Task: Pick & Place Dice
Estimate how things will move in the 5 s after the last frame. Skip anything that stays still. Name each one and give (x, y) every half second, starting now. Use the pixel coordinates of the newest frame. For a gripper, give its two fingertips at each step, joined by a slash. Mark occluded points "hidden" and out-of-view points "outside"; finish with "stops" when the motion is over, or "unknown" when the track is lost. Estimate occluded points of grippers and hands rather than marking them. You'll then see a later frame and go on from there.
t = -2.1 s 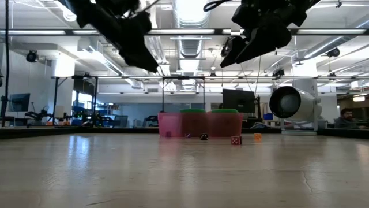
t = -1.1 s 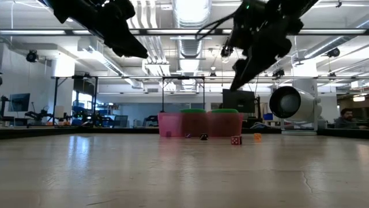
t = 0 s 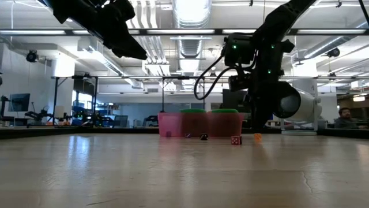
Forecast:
orange die: (257, 137) (257, 137) (257, 137) (256, 135) (230, 112) (203, 91) (191, 95) (182, 101) (179, 103) (184, 104) (186, 105)
robot's right gripper: (257, 132)/(255, 132) (258, 135)/(256, 135) (260, 141)/(258, 140) (259, 140)/(258, 139) (212, 101)/(212, 101) (200, 91)/(201, 91) (193, 99)/(193, 99) (178, 104)/(179, 104) (176, 103)/(177, 103) (179, 105)/(182, 106) (182, 107)/(185, 108)

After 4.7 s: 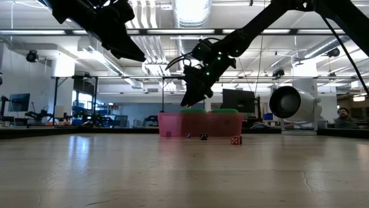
robot's right gripper: (181, 105)/(185, 107) (180, 106)/(184, 107) (180, 109)/(183, 110) (181, 104)/(185, 105) (196, 82)/(195, 84) (229, 103)/(222, 105) (242, 126)/(232, 126) (241, 127)/(229, 126) (240, 135)/(227, 132) (243, 140)/(233, 137) (241, 142)/(233, 139)

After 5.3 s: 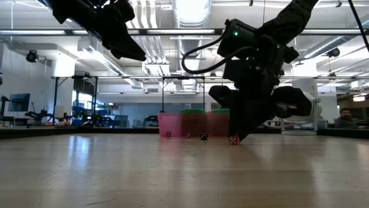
dark green die: (235, 140) (232, 140) (229, 138) (213, 114) (190, 90) (179, 95) (172, 104) hidden hidden hidden hidden
robot's left gripper: (146, 60)/(144, 55) (146, 59)/(144, 56) (146, 60)/(144, 55) (146, 60)/(144, 55) (146, 60)/(144, 55) (146, 60)/(144, 56) (145, 60)/(144, 56) (145, 61)/(143, 56) (145, 66)/(143, 61) (166, 71)/(161, 68) (197, 98)/(193, 98)
robot's right gripper: (237, 140)/(232, 139) (235, 139)/(231, 138) (233, 139)/(229, 137) (216, 114)/(213, 112) (191, 89)/(191, 88) (177, 96)/(178, 96) (169, 108)/(171, 108) (178, 100)/(179, 100) (209, 75)/(206, 77) (243, 62)/(237, 65) (256, 45)/(249, 49)

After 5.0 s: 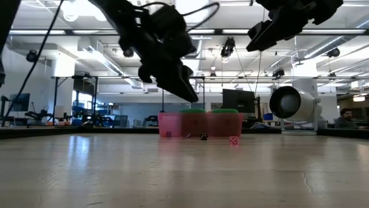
black die: (204, 137) (204, 137) (204, 137) (204, 137) (204, 137) (204, 137) (203, 137) (203, 137) (203, 137) (191, 125) (179, 112)
robot's left gripper: (197, 98)/(193, 98) (201, 113)/(197, 114) (210, 122)/(206, 124) (210, 131)/(206, 132) (209, 132)/(205, 133) (207, 133)/(203, 135) (209, 135)/(204, 136) (207, 136)/(203, 138) (205, 136)/(203, 137) (197, 99)/(196, 99) (181, 102)/(181, 102)

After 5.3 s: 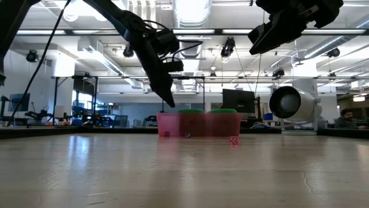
red die: (234, 140) (234, 140) (234, 140) (234, 140) (234, 140) (234, 140) (234, 140) (219, 118) (202, 90) (174, 98) (166, 104)
robot's left gripper: (173, 105)/(174, 106) (174, 106)/(174, 107) (174, 100)/(175, 103) (195, 89)/(191, 90) (220, 104)/(218, 103) (237, 124)/(235, 123) (238, 142)/(236, 143) (236, 141)/(236, 142) (209, 92)/(209, 92) (176, 94)/(177, 94) (164, 107)/(165, 108)

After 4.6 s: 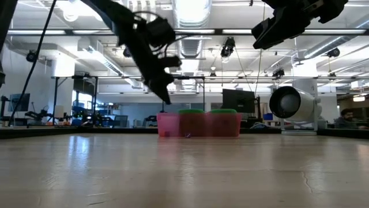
robot's left gripper: (171, 100)/(171, 101) (166, 106)/(167, 107) (167, 104)/(170, 106) (164, 105)/(170, 108) (161, 108)/(166, 111) (156, 110)/(162, 114) (162, 103)/(166, 105) (190, 96)/(190, 95) (191, 115)/(192, 115) (191, 128)/(193, 130) (189, 133)/(191, 135)

